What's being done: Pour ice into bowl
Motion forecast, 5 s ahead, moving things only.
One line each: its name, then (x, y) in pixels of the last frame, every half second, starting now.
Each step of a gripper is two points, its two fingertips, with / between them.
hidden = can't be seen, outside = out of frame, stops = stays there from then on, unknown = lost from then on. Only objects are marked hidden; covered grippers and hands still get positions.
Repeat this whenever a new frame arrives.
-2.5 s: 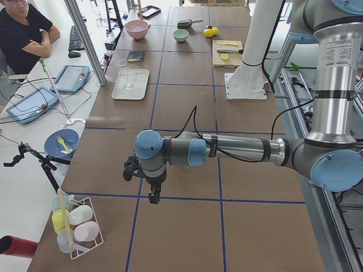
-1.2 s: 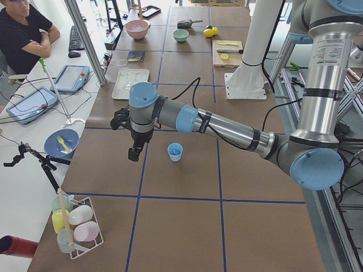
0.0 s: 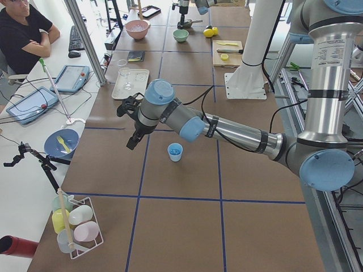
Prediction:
green bowl: (180, 36) (180, 36) (181, 36) (182, 35) (179, 37) (175, 39) (171, 42) (172, 44) (172, 47) stops
robot's left gripper: (132, 147)/(144, 132) (132, 148)/(144, 133) (134, 150)/(145, 135) (143, 151)/(152, 135) (158, 149)/(163, 134) (171, 152)/(174, 137) (181, 156)/(182, 142) (184, 159)/(184, 145) (178, 161)/(178, 147) (175, 160)/(175, 147) (173, 159)/(173, 146)
robot's right gripper: (181, 30)/(181, 27) (181, 34)/(182, 31) (182, 35)/(182, 34) (182, 34)/(182, 34) (181, 33)/(182, 33) (175, 32)/(176, 31) (174, 41)/(174, 41) (173, 43)/(174, 43) (175, 45)/(176, 45) stops

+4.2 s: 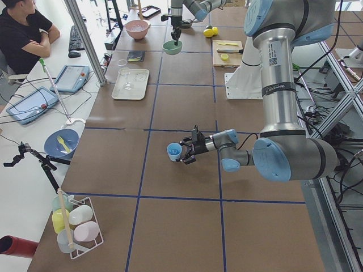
light blue cup: (175, 152) (174, 151) (173, 151) (171, 150) (166, 143) (160, 137) (159, 132) (159, 126) (165, 113) (170, 103) (176, 96)
green bowl: (172, 48) (173, 48) (173, 48) (173, 50) (177, 66) (180, 83) (180, 91) (179, 97) stops
robot's left gripper: (176, 160)/(176, 147) (174, 160)/(174, 147) (173, 159)/(173, 146) (170, 157)/(170, 148) (162, 149)/(163, 140) (157, 145)/(159, 136) (155, 140)/(158, 132) (155, 133)/(159, 128) (160, 119)/(163, 116) (170, 104)/(173, 105) (176, 94)/(180, 98)
robot's right gripper: (176, 46)/(176, 46) (176, 46)/(177, 46) (176, 46)/(177, 46) (177, 47)/(177, 47) (182, 58)/(182, 58) (184, 78)/(184, 78) (181, 91)/(181, 91) (180, 92)/(181, 89) (176, 73)/(178, 68) (177, 60)/(179, 55) (178, 59)/(180, 54)

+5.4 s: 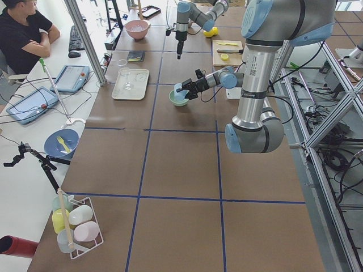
light blue cup: (180, 91) (180, 91) (181, 90) (181, 90) (180, 91) (179, 92) (179, 96) (179, 117) (180, 123) (179, 130) (177, 138)
robot's left gripper: (176, 92)/(180, 99) (176, 91)/(179, 99) (176, 90)/(179, 100) (176, 86)/(179, 96) (175, 85)/(179, 95) (174, 83)/(178, 92) (174, 96)/(178, 103) (174, 118)/(179, 123) (174, 127)/(179, 129) (175, 134)/(179, 130) (175, 145)/(179, 137)

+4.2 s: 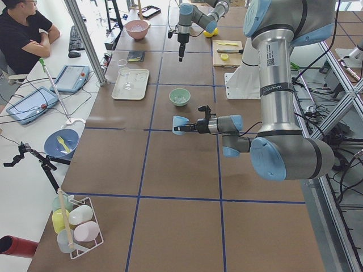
light blue cup: (180, 125) (178, 133) (176, 142) (173, 149) (173, 149) (172, 149) (171, 149) (171, 151) stops
green bowl: (179, 97) (179, 97) (179, 97) (179, 97) (179, 97) (179, 97) (178, 95) (176, 90) (174, 84) (173, 77) (173, 69)
robot's left gripper: (174, 129)/(179, 128) (176, 138)/(180, 132) (174, 152)/(176, 144) (171, 157)/(173, 147) (170, 156)/(172, 146) (170, 156)/(172, 146) (170, 157)/(172, 147) (170, 158)/(171, 148) (167, 159)/(168, 149) stops
robot's right gripper: (180, 62)/(182, 57) (181, 62)/(182, 58) (180, 71)/(182, 66) (181, 81)/(182, 75) (180, 92)/(182, 85) (180, 94)/(181, 88) (181, 92)/(181, 92) (179, 89)/(179, 89) (174, 76)/(174, 75) (174, 66)/(174, 66) (174, 65)/(174, 64)

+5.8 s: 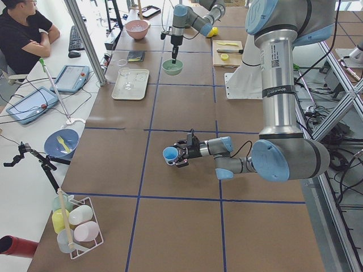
green bowl: (172, 67) (176, 63) (179, 58) (182, 51) (185, 44) (187, 38) stops
robot's left gripper: (169, 162)/(170, 148) (169, 157)/(171, 143) (160, 148)/(164, 135) (151, 130)/(155, 119) (138, 121)/(145, 112) (132, 118)/(140, 110) (132, 121)/(140, 113) (131, 130)/(139, 121) (126, 142)/(136, 131) (125, 168)/(137, 154) (143, 195)/(152, 177)
robot's right gripper: (174, 64)/(174, 63) (176, 61)/(176, 61) (179, 55)/(179, 55) (184, 48)/(184, 47) (185, 39)/(185, 38) (186, 35)/(186, 35) (185, 32)/(185, 32) (184, 28)/(184, 25) (183, 14)/(181, 8) (185, 3)/outside (185, 2)/outside

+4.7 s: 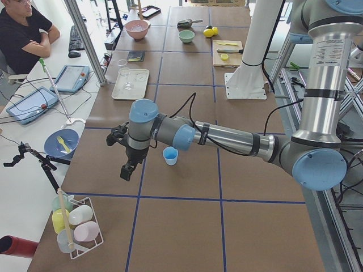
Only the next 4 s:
robot's left gripper: (127, 178)/(139, 163) (149, 202)/(157, 182) (153, 205)/(160, 185) (152, 197)/(158, 178) (153, 197)/(159, 178) (153, 197)/(159, 177) (152, 197)/(158, 177) stops

